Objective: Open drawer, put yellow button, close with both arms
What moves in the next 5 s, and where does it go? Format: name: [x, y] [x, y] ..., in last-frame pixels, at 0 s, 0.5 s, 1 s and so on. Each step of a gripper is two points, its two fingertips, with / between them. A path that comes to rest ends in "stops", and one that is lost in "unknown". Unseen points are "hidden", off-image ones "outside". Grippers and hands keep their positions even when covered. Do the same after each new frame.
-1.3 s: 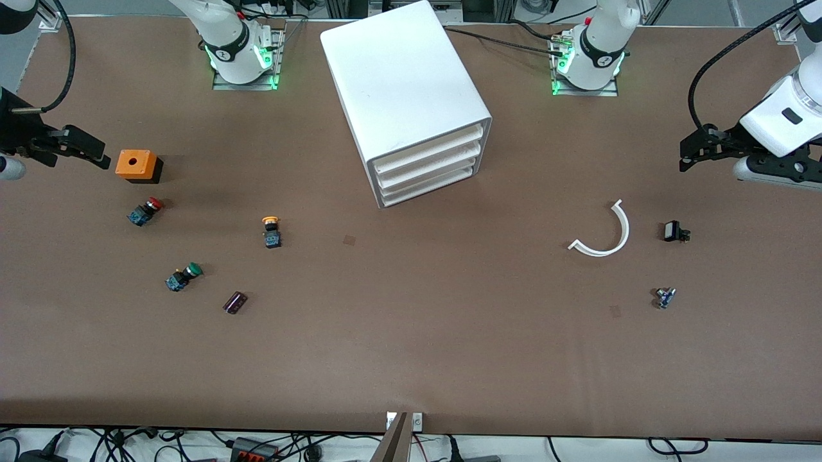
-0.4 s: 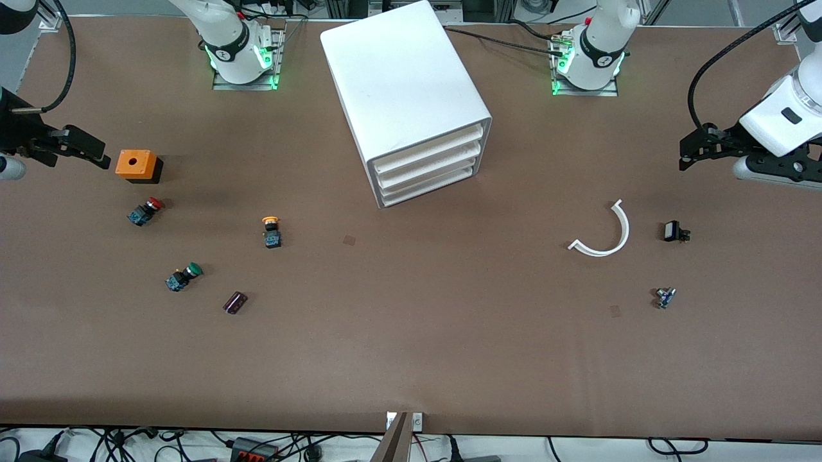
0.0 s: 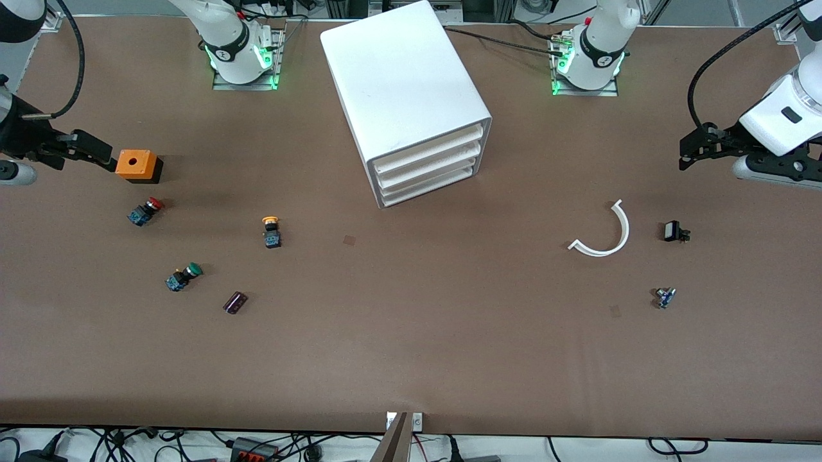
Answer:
white drawer: [411, 107] [411, 107] [411, 107] [411, 107] [411, 107] [411, 107] [411, 107] [411, 107] [411, 107] [412, 109] [422, 132]
robot's left gripper: [682, 166]/[734, 174] [662, 151]/[710, 161] [600, 135]/[639, 150] [535, 152]/[557, 174] [479, 167]/[488, 188] [461, 144]/[469, 162] [456, 138]/[460, 154] [452, 133]/[454, 146] [448, 137]/[449, 141] [448, 138]/[448, 141] [459, 159]/[459, 161]
robot's right gripper: [64, 165]/[113, 167] [78, 173]/[125, 174] [125, 198]/[169, 196] [174, 219]/[214, 215] [219, 236]/[254, 230] [240, 237]/[274, 230] [245, 236]/[277, 228] [252, 234]/[280, 227] [261, 233]/[275, 229] [255, 243]/[270, 240] [251, 238]/[268, 236]

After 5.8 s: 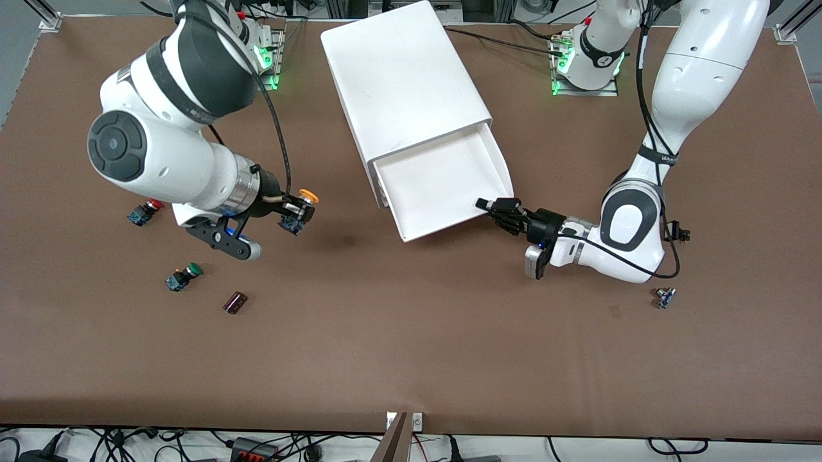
yellow push button: [298, 212] [338, 193] [400, 179] [438, 180] stops
robot's left gripper: [477, 203]/[478, 207] [485, 202]/[491, 214] [516, 203]/[538, 215] [566, 221]/[601, 236] [593, 234]/[636, 249] [599, 243]/[644, 244] [599, 244]/[644, 243] [599, 244]/[644, 243] [594, 242]/[639, 242] [555, 252]/[600, 251] [491, 251]/[533, 243]
robot's right gripper: [294, 205]/[310, 213] [335, 184]/[348, 196] [398, 171]/[409, 185] [438, 171]/[447, 186] [440, 173]/[447, 188] [439, 172]/[447, 191] [435, 163]/[450, 197] [428, 169]/[442, 206] [346, 184]/[370, 220] [254, 211]/[291, 237] [171, 230]/[213, 245]

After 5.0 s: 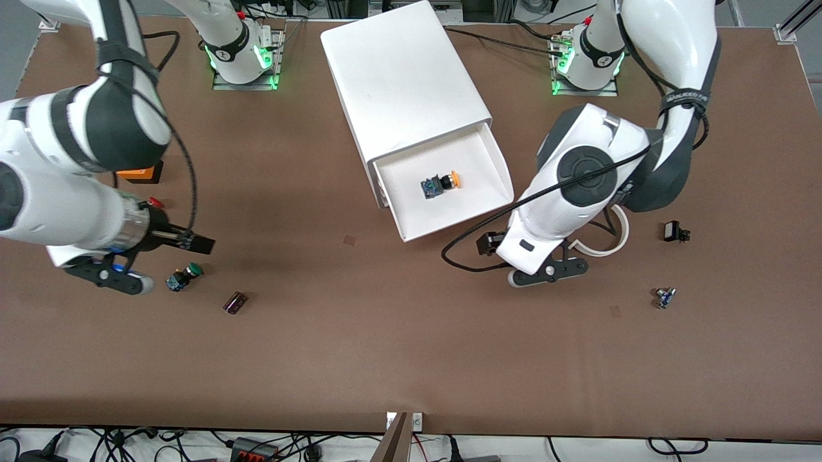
yellow push button: [441, 185] [441, 185] [438, 181] [436, 177] [433, 168] [427, 152] [423, 142] hidden hidden hidden hidden
white drawer: [438, 172] [438, 172] [436, 168] [435, 165] [430, 155] [424, 139] [418, 124] [413, 111] stops
robot's left gripper: [490, 250]/[531, 243] [469, 242]/[508, 234] [457, 240]/[495, 231] [445, 229]/[482, 218] [440, 215]/[476, 203] [432, 198]/[468, 186] [427, 180]/[462, 169] [423, 170]/[458, 160] [421, 165]/[456, 155] [422, 165]/[458, 156] [473, 214]/[514, 207]
robot's right gripper: [169, 230]/[210, 245] [100, 232]/[143, 241] [45, 219]/[93, 226] [23, 198]/[74, 201] [41, 186]/[90, 189] [46, 174]/[95, 177] [50, 174]/[99, 175] [55, 172]/[104, 173] stops

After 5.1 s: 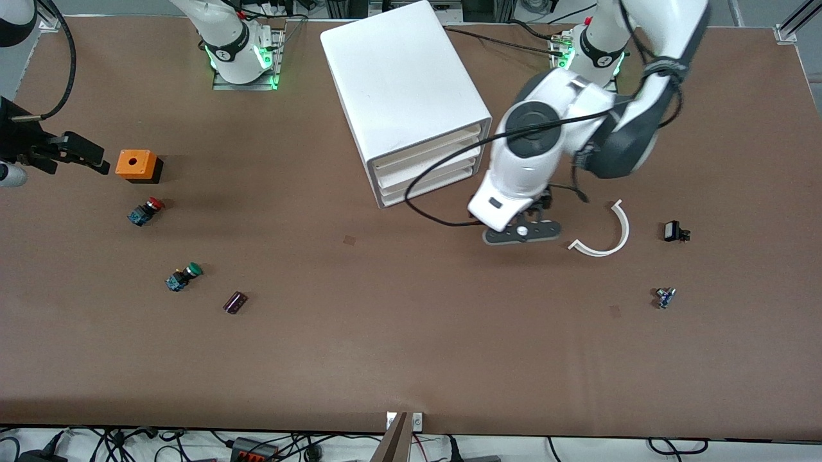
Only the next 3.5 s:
robot's left gripper: [484, 217]/[526, 212] [581, 216]/[629, 219] [656, 193]/[706, 201] [678, 166]/[731, 174] [667, 163]/[719, 172] stops

